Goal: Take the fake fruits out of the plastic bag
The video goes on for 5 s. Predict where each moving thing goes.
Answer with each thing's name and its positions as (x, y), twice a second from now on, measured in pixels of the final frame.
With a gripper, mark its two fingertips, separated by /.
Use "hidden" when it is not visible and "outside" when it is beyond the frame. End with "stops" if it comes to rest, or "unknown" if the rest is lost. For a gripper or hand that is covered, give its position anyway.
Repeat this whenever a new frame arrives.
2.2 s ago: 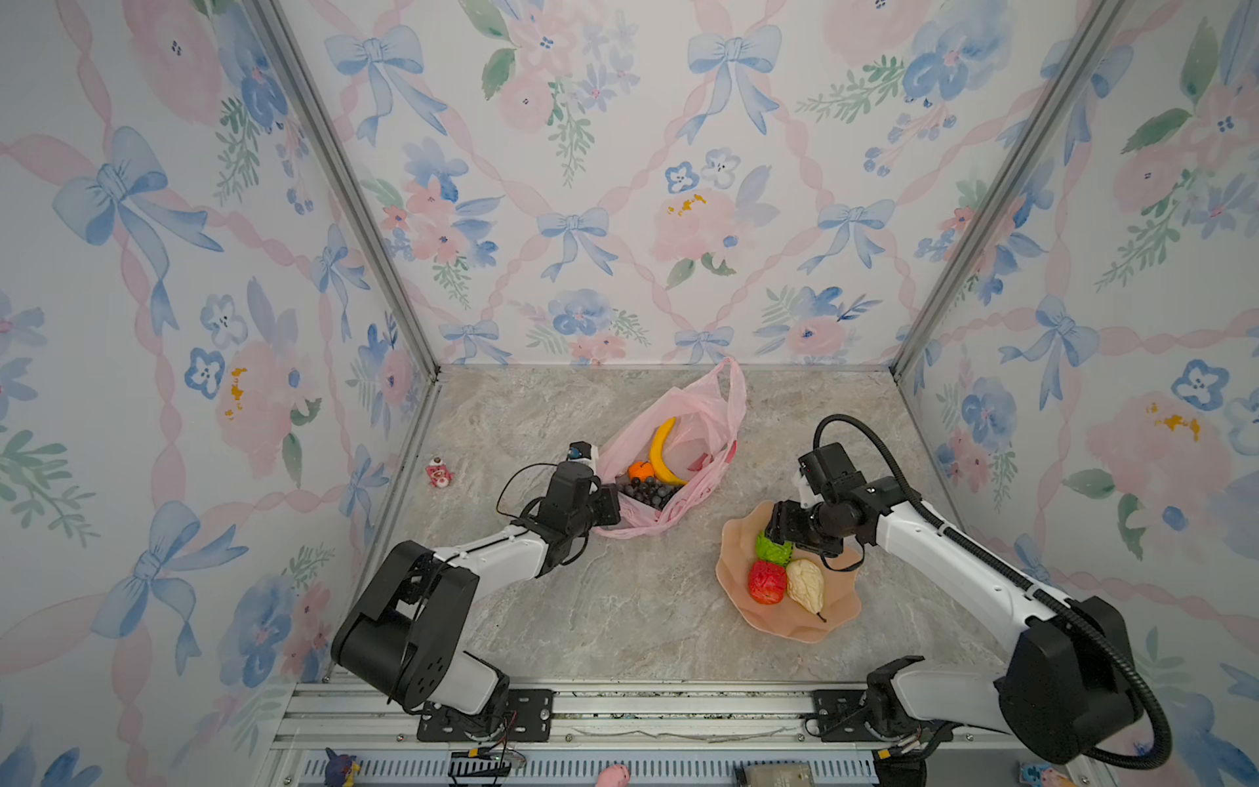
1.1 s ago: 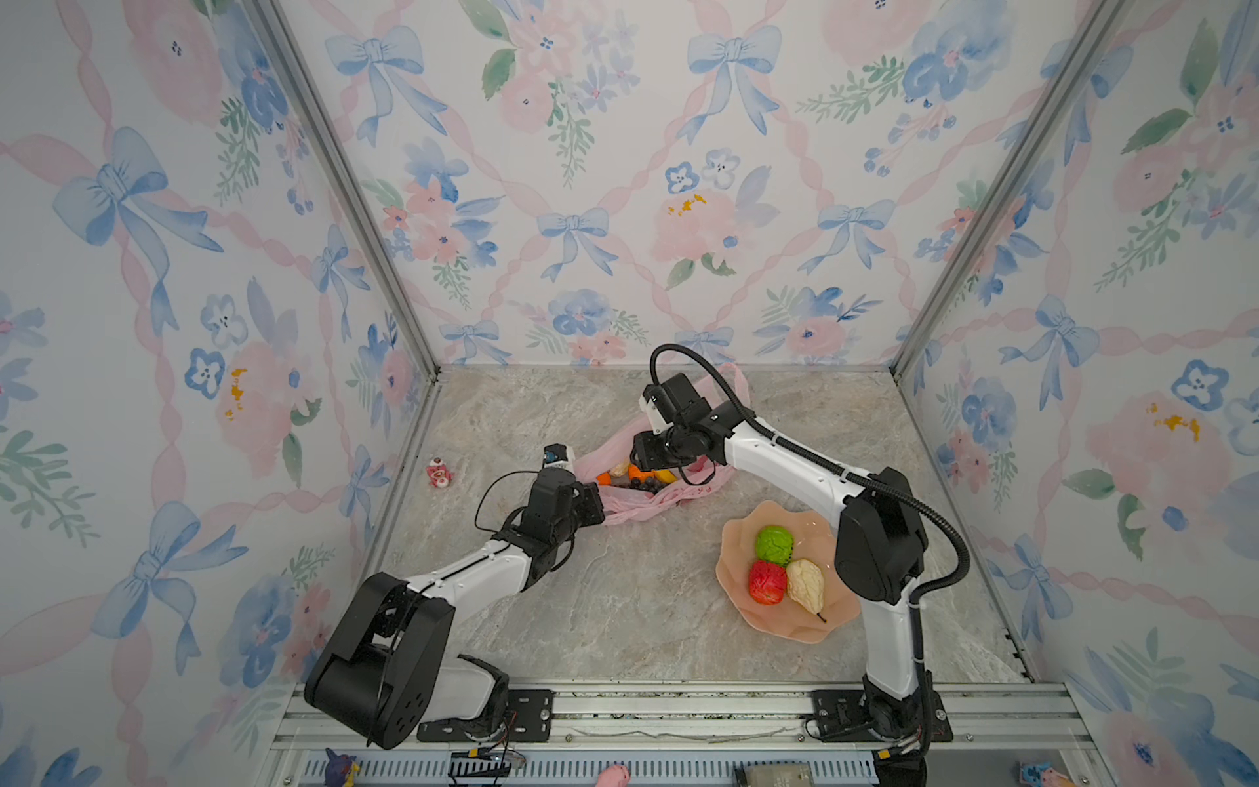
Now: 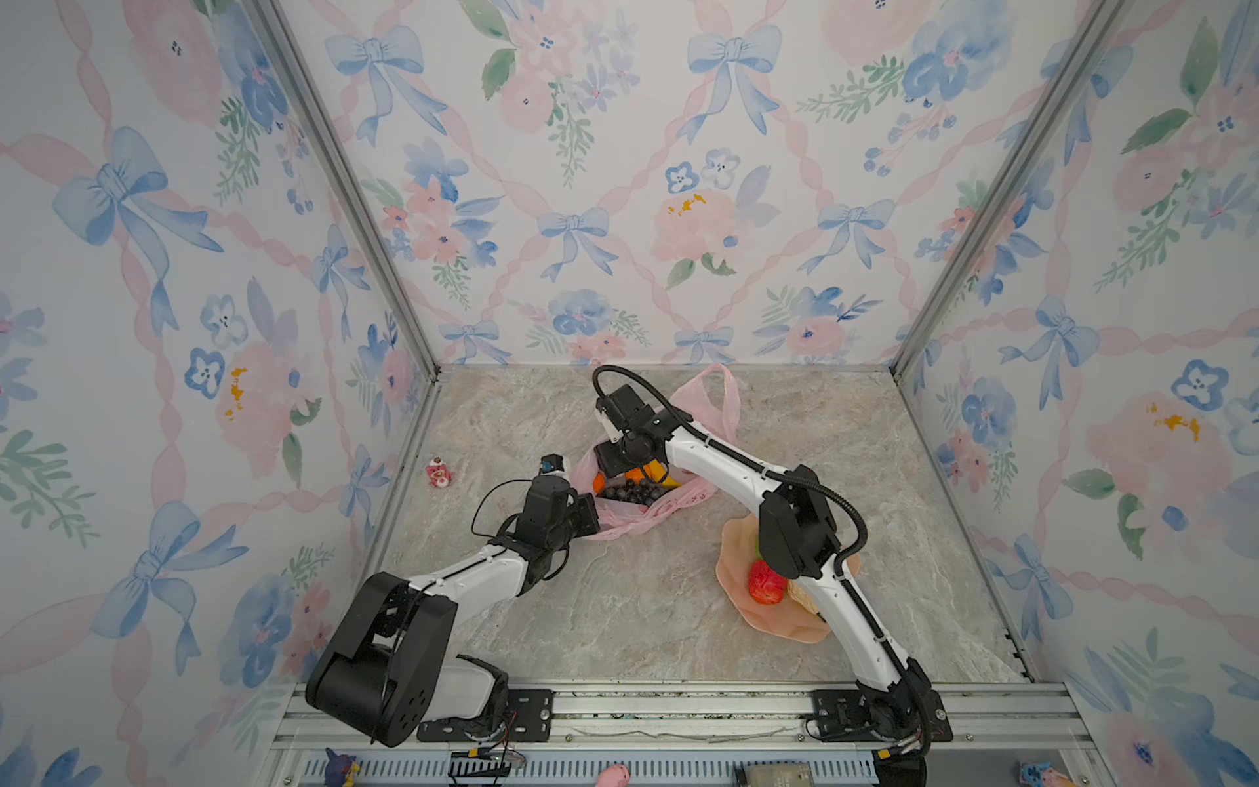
cream lumpy pear: hidden hidden hidden hidden (665, 487) (746, 546) (789, 601) (799, 614) stops
robot's right gripper: (599, 465)/(623, 455) (593, 470)/(623, 457) (593, 470)/(615, 461) (606, 453)/(629, 446) (657, 490)/(681, 482) (743, 553)/(770, 544) (781, 608)/(810, 600) (781, 618)/(810, 611) (774, 612)/(816, 600) (782, 596)/(810, 588) (782, 594)/(802, 587)

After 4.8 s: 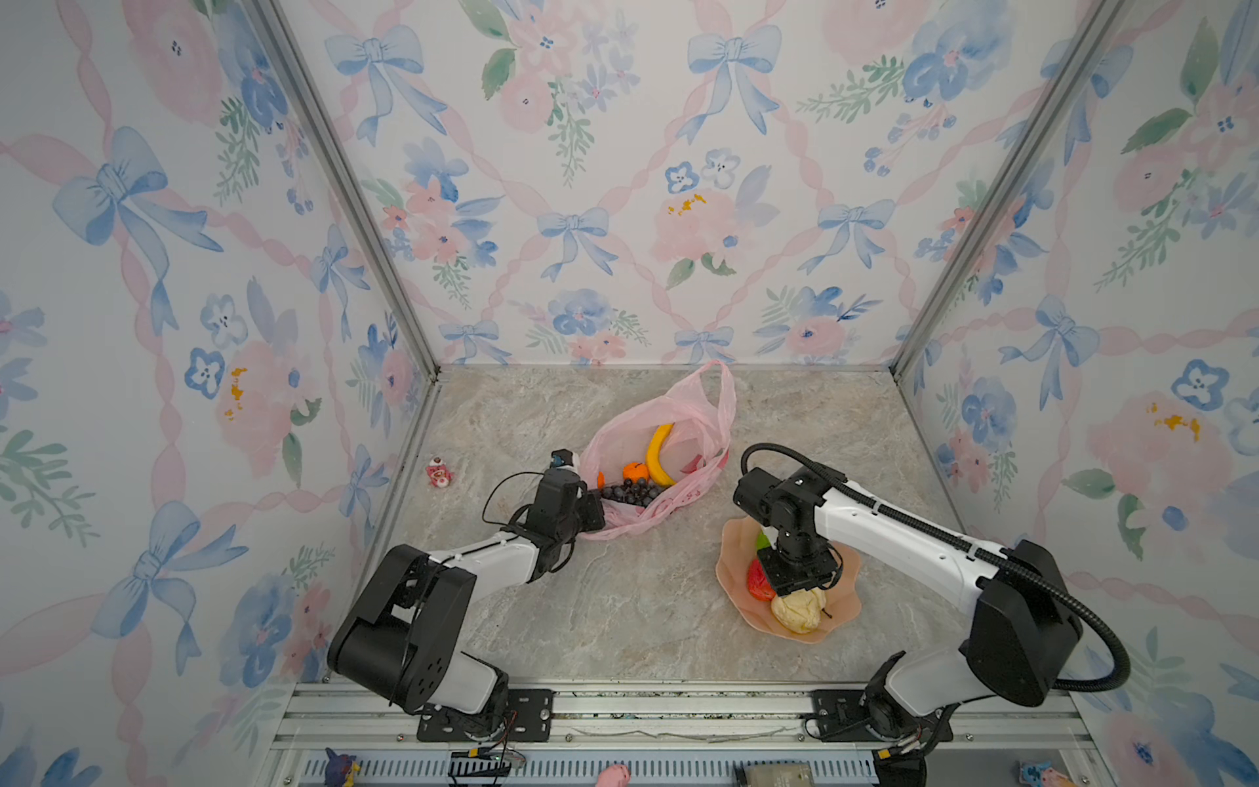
robot's left gripper: (597, 500)/(598, 499) (597, 500)/(598, 499) (597, 500)/(598, 500) (596, 500)/(597, 500) (588, 500)/(589, 499) (583, 503)/(584, 503) (578, 502)/(578, 502) stops
robot's right gripper: (782, 595)/(805, 588) (783, 590)/(801, 583) (770, 576)/(794, 566) (701, 494)/(724, 486) (636, 472)/(654, 467) (607, 473)/(625, 468) (581, 486)/(602, 477) (566, 481)/(592, 469) (580, 482)/(603, 473) stops

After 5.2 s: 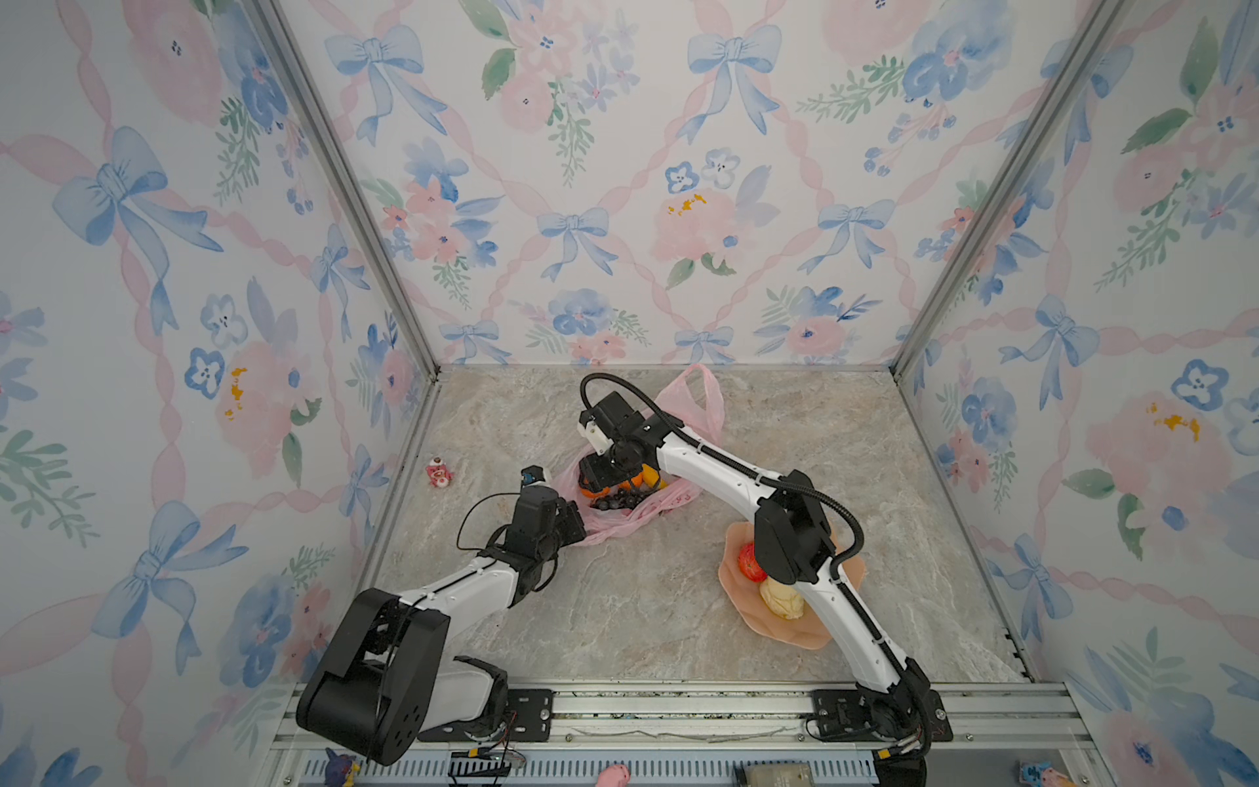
large orange: (594, 478) (628, 464) (708, 468) (773, 497) (825, 535) (820, 539) (817, 544) stops
robot's right gripper: (583, 482)/(604, 473) (606, 466)/(628, 461) (689, 463)/(709, 467) (770, 489)/(797, 494) (817, 529)/(848, 537) (810, 523)/(840, 529) (803, 530)/(842, 538) (807, 521)/(849, 529) (793, 525)/(824, 531) (787, 532)/(817, 538) (766, 501)/(799, 503)

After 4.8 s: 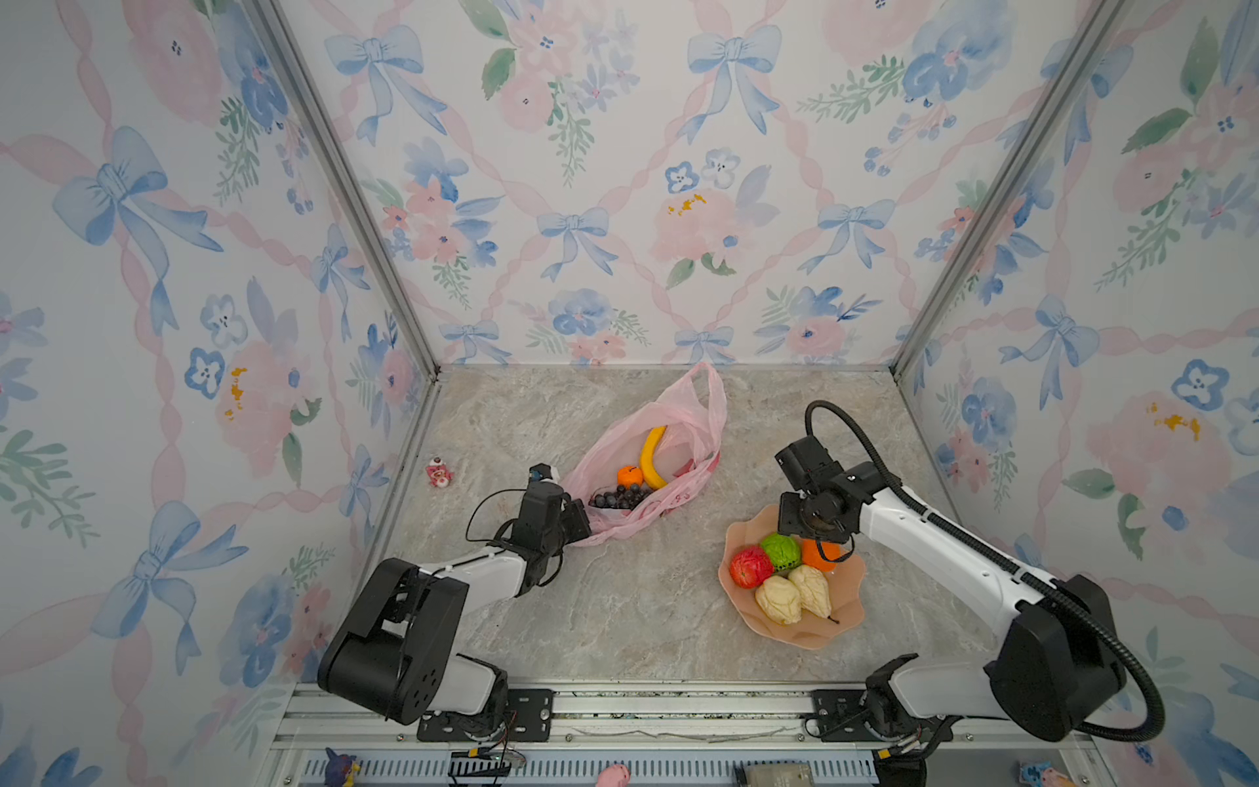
pink plastic bag: (649, 456) (655, 456) (665, 458) (666, 458) (667, 459) (667, 460) (667, 460) (667, 460) (667, 460) (674, 458) (677, 456)
small orange: (629, 478) (637, 476) (646, 476) (647, 475) (647, 474) (646, 473) (645, 472) (649, 471) (679, 463) (746, 504) (787, 551)
dark grape bunch: (620, 498) (629, 500) (640, 499) (643, 498) stops
robot's left gripper: (582, 512)/(583, 511) (598, 511)/(599, 510) (609, 514)/(610, 514) stops
robot's right gripper: (785, 522)/(819, 527) (696, 477)/(724, 474) (659, 477)/(684, 474) (678, 486)/(702, 485) (642, 461)/(664, 459) (639, 467)/(654, 465) (643, 466)/(646, 465) (641, 465)/(642, 465) (675, 449)/(675, 449) (761, 493)/(762, 493) (793, 544)/(794, 544)

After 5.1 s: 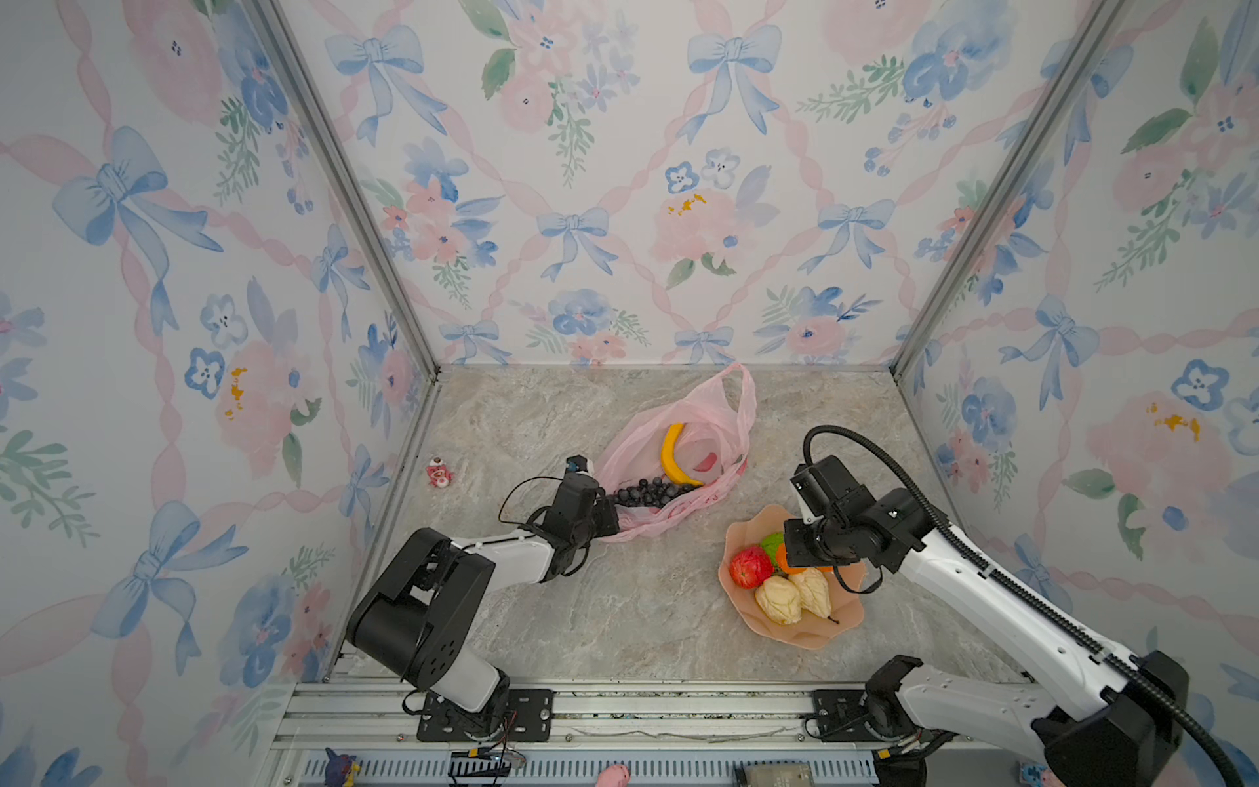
dark grape bunch: (649, 494) (649, 494) (649, 494) (649, 494) (649, 494) (649, 494) (649, 494) (649, 494) (657, 495) (674, 499) (675, 497)
robot's left gripper: (611, 507)/(612, 507) (612, 506)/(613, 506) (612, 506)/(613, 506) (611, 505)/(612, 505) (611, 505)/(611, 505) (610, 506)/(611, 505) (610, 505)/(611, 505) (610, 505)/(611, 505) (610, 508)/(611, 507) (637, 512)/(638, 512) (634, 507)/(635, 507)
robot's right gripper: (794, 547)/(795, 547) (793, 555)/(793, 555) (786, 555)/(801, 555) (783, 529)/(809, 528) (733, 475)/(756, 471) (675, 463)/(695, 459) (657, 465)/(676, 461) (655, 466)/(674, 462) (658, 466)/(669, 463) (659, 464)/(669, 462) (654, 454)/(665, 452)

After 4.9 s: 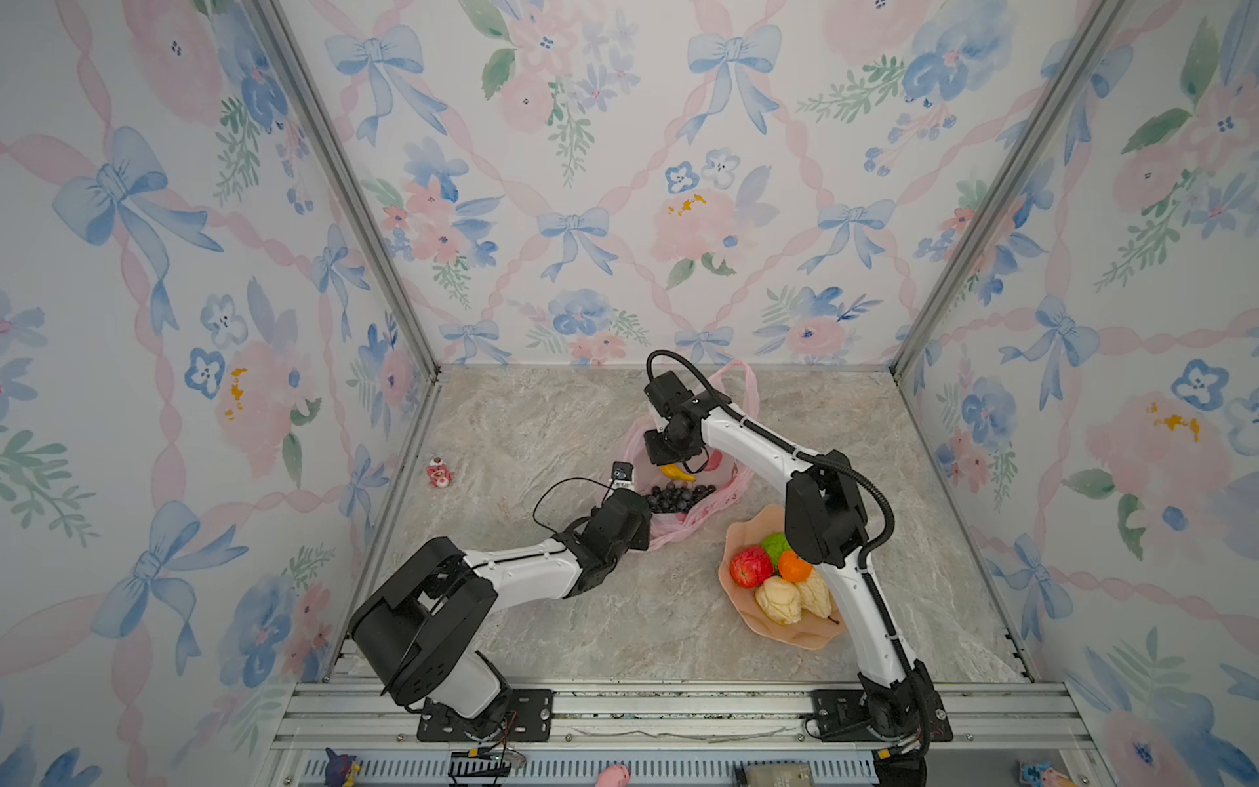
pink plastic bag: (692, 458) (683, 460) (673, 461) (665, 465) (658, 470) (649, 468) (643, 464) (624, 447) (620, 443) stops
yellow banana: (673, 451) (664, 459) (656, 467) (652, 475) (655, 482) (640, 478) (644, 482) (660, 467) (703, 464) (740, 478) (749, 512)
dark grape bunch: (679, 498) (659, 493) (639, 489) (624, 485) (615, 485) (622, 490) (605, 471) (595, 468) stops
robot's left gripper: (635, 509)/(636, 509) (624, 491)/(625, 491) (591, 484)/(592, 483) (576, 487)/(577, 487) (554, 484)/(555, 483) (571, 481)/(572, 480) (543, 450)/(543, 450) (520, 457)/(521, 456) (515, 469)/(515, 468) (520, 484)/(520, 483) (521, 492)/(522, 492)
robot's right gripper: (655, 457)/(666, 455) (653, 439)/(663, 439) (645, 465)/(655, 465) (627, 478)/(638, 477) (639, 483)/(650, 482) (623, 473)/(632, 472) (635, 489)/(644, 487) (639, 477)/(648, 475) (688, 454)/(699, 454) (736, 472)/(746, 477) (743, 499)/(754, 507)

